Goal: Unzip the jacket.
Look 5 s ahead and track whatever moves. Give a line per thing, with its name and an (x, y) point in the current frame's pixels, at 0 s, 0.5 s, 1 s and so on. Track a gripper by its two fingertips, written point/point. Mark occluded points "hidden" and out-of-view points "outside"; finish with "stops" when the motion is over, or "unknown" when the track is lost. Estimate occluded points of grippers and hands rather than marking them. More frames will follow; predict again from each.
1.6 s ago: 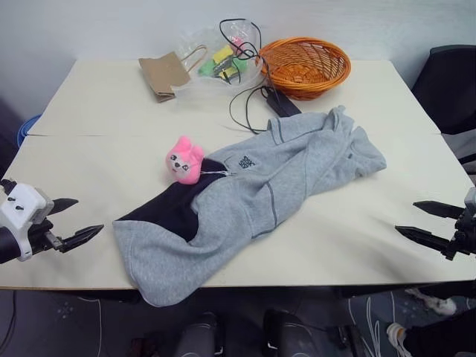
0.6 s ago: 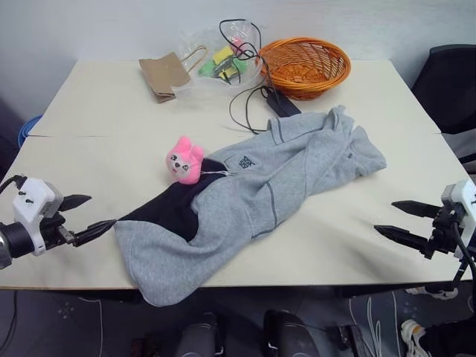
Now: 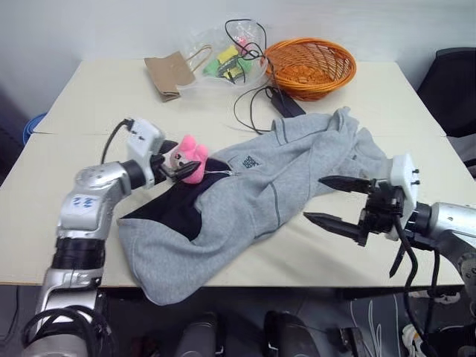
gray hooded jacket: (247, 197) (249, 197) (252, 196) (252, 196) (253, 196) (252, 196) (251, 196) (248, 196) (248, 198) (260, 209) (271, 219)
pink plush toy: (190, 160) (244, 153) (298, 146) (313, 155) (299, 155) (292, 151) (287, 150) (284, 151) (283, 155) (287, 174) (291, 193)
left gripper: (178, 143)/(201, 162) (237, 139)/(252, 155) (296, 135)/(303, 148) (314, 147)/(317, 156) (297, 144)/(302, 156) (276, 123)/(285, 154) (263, 150)/(268, 188) (256, 202)/(258, 227) (245, 238)/(246, 246) (219, 243)/(218, 249) (192, 248)/(190, 252)
right gripper: (318, 179)/(303, 213) (317, 178)/(299, 211) (316, 177)/(296, 209) (323, 179)/(300, 209) (334, 180)/(309, 209) (354, 177)/(331, 207) (371, 168)/(351, 196) (362, 163)/(353, 185) (359, 177)/(358, 185) (366, 229)/(364, 235) (373, 281)/(371, 286)

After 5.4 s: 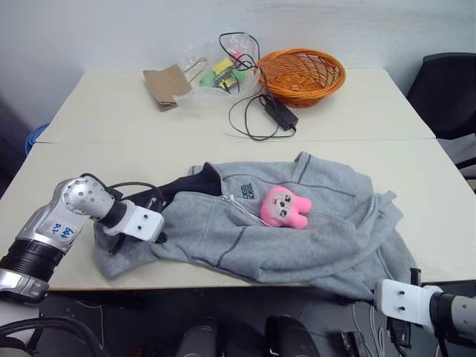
gray hooded jacket: (266, 225) (268, 228) (266, 229) (267, 230) (272, 235) (274, 241) (273, 237) (273, 232) stops
pink plush toy: (284, 208) (287, 208) (286, 208) (288, 208) (293, 209) (293, 210) (294, 210) (296, 210) (295, 211) (294, 213) (344, 206)
left gripper: (166, 238)/(163, 242) (188, 237)/(178, 264) (211, 225)/(197, 260) (225, 218)/(211, 254) (229, 213)/(216, 248) (231, 207)/(219, 240) (240, 188)/(230, 218) (241, 191)/(232, 216) (241, 196)/(235, 216) (242, 202)/(238, 216) (238, 204)/(234, 219)
right gripper: (373, 290)/(371, 294) (374, 239)/(371, 277) (358, 222)/(362, 258) (365, 244)/(362, 268) (374, 295)/(366, 308) (346, 328)/(347, 332) (331, 218)/(336, 273) (296, 181)/(285, 212) (293, 193)/(286, 211) (290, 205)/(286, 210) (344, 194)/(340, 200)

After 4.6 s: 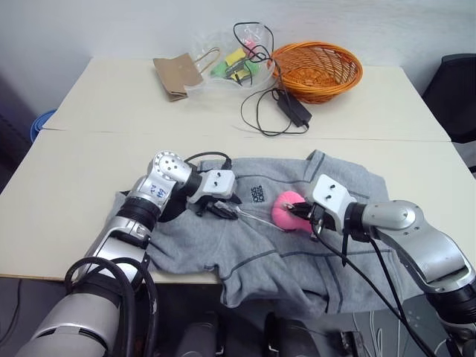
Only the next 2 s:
pink plush toy: (294, 213) (356, 204) (415, 201) hidden hidden
left gripper: (242, 203)/(238, 218) (237, 204)/(233, 219) (233, 205)/(229, 220) (231, 206)/(227, 221) (227, 207)/(223, 222)
right gripper: (290, 205)/(286, 210) (357, 192)/(353, 197) (420, 185)/(416, 190) outside outside

